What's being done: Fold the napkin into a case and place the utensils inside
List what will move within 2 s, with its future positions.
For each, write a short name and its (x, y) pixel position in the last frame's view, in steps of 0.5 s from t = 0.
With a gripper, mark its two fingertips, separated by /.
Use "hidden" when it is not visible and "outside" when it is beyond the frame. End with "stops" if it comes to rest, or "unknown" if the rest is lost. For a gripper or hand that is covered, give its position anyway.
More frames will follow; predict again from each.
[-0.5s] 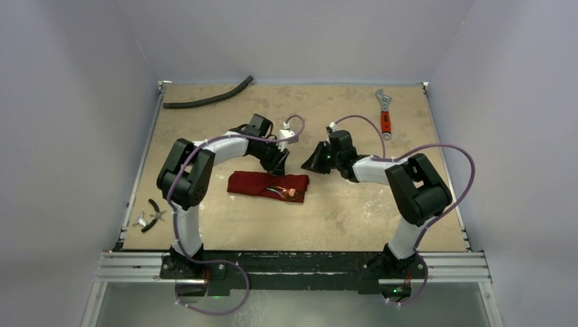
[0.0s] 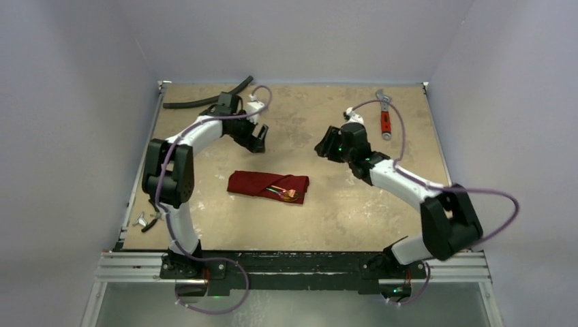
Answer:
robot's left gripper: (250, 140)/(265, 151) (203, 162)/(224, 168) (195, 165)/(219, 170) (193, 155)/(217, 157) (201, 149)/(225, 152)
robot's right gripper: (316, 147)/(327, 150) (368, 147)/(394, 155) (385, 143)/(410, 153) (375, 149)/(401, 154) (375, 137)/(401, 141)

